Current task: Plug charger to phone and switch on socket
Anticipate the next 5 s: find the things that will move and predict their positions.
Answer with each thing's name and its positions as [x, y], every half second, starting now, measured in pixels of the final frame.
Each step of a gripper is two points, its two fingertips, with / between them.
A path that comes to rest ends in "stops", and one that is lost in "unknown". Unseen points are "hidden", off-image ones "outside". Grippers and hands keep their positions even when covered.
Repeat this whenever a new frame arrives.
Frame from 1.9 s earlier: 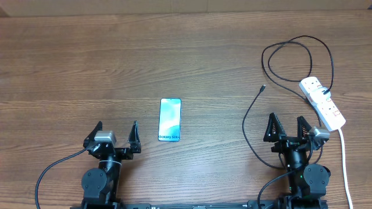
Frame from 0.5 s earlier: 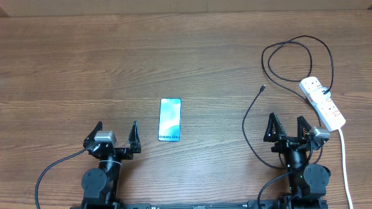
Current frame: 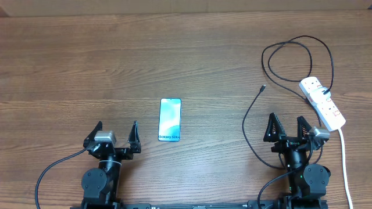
robot's left gripper: [103, 123]/[133, 123] [103, 123]/[133, 123] [103, 123]/[133, 123] [103, 123]/[133, 123] [106, 122]/[136, 124] [103, 124]/[135, 126] [98, 100]/[132, 102] [117, 77]/[151, 81] [146, 97]/[176, 101] [153, 111]/[180, 113] [154, 120]/[180, 121]

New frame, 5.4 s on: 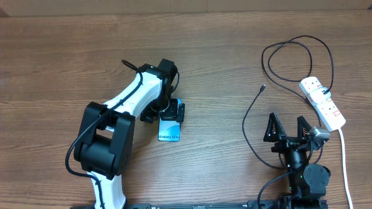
robot's left gripper: [154, 122]/[180, 122] [154, 121]/[180, 120] [156, 120]/[183, 121] [158, 117]/[184, 117] [158, 117]/[184, 117] [158, 118]/[184, 118] [161, 118]/[182, 119] [159, 120]/[182, 120] [163, 121]/[179, 121] stops

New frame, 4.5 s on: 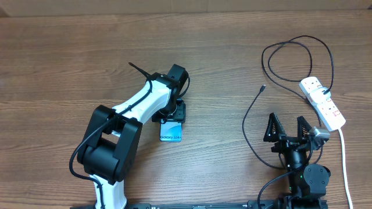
Galaxy smartphone with blue screen: [171, 120] [171, 117] [171, 114] [173, 110] [171, 106] stops
robot's left gripper: [163, 121]/[179, 121] [162, 123]/[178, 123] [163, 116]/[179, 117] [165, 107]/[183, 107] [163, 110]/[180, 106] [161, 109]/[175, 99] [164, 110]/[176, 99] stops

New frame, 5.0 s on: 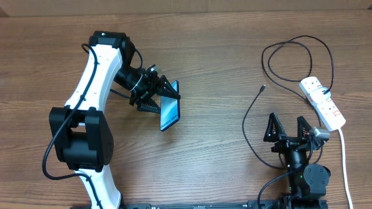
Galaxy smartphone with blue screen: [170, 106] [169, 104] [169, 102] [165, 100] [158, 97] [161, 96] [165, 95] [166, 94] [169, 91] [172, 87] [184, 85]
robot's left gripper: [164, 110]/[177, 99] [164, 110]/[177, 99] [164, 106]/[176, 97] [158, 102]/[172, 95] [150, 101]/[165, 93] [152, 98]/[166, 89] [158, 99]/[172, 90] [158, 97]/[173, 89] [162, 95]/[176, 85] [165, 91]/[178, 80] [178, 89]/[191, 78]
robot's right gripper: [273, 115]/[299, 118] [273, 115]/[299, 118] [273, 115]/[299, 118] [273, 115]/[299, 118] [270, 115]/[294, 117] [239, 141]/[250, 130] [235, 147]/[245, 134] [236, 135]/[249, 130] [219, 127]/[233, 123] [193, 114]/[207, 107] [194, 103]/[210, 103]

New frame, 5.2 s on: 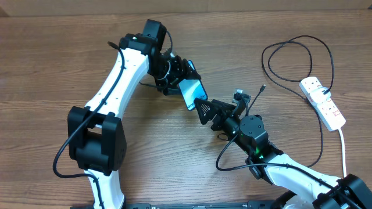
Galaxy smartphone with blue screen: [191, 86] [201, 89] [212, 91] [212, 92] [213, 93] [213, 92] [207, 97] [200, 103] [192, 110] [175, 113] [158, 116]
robot's left gripper: [184, 90]/[197, 80] [198, 93]/[212, 83] [203, 96]/[218, 86] [205, 97]/[219, 87] [205, 97]/[219, 87] [205, 97]/[219, 87] [204, 97]/[219, 86] [180, 91]/[194, 79] [119, 91]/[131, 74] [105, 93]/[125, 80] [97, 109]/[125, 102]
robot's right gripper: [197, 100]/[213, 101] [201, 96]/[214, 100] [203, 95]/[212, 97] [206, 95]/[212, 96] [209, 95]/[212, 96] [211, 96]/[212, 96] [212, 96]/[212, 96] [201, 102]/[201, 102] [195, 113]/[195, 113] [177, 124]/[177, 124] [162, 121]/[162, 121]

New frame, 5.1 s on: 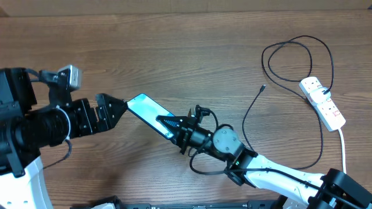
Galaxy smartphone with blue screen: [154, 117] [156, 115] [157, 113] [159, 112] [159, 113] [161, 107] [161, 109] [161, 103] stops
robot's left gripper: [94, 114]/[124, 106] [87, 116]/[119, 107] [88, 115]/[117, 102] [96, 121]/[122, 103] [125, 132]/[138, 106] [141, 126]/[150, 102] [149, 119]/[157, 102] [146, 110]/[153, 97] [151, 108]/[155, 99] [154, 103]/[155, 100] [155, 102]/[155, 100]
robot's right gripper: [158, 119]/[158, 119] [145, 116]/[145, 116] [165, 112]/[165, 112] [162, 113]/[162, 113] [163, 113]/[163, 113] [163, 107]/[163, 107] [160, 109]/[160, 109] [160, 103]/[160, 103] stops

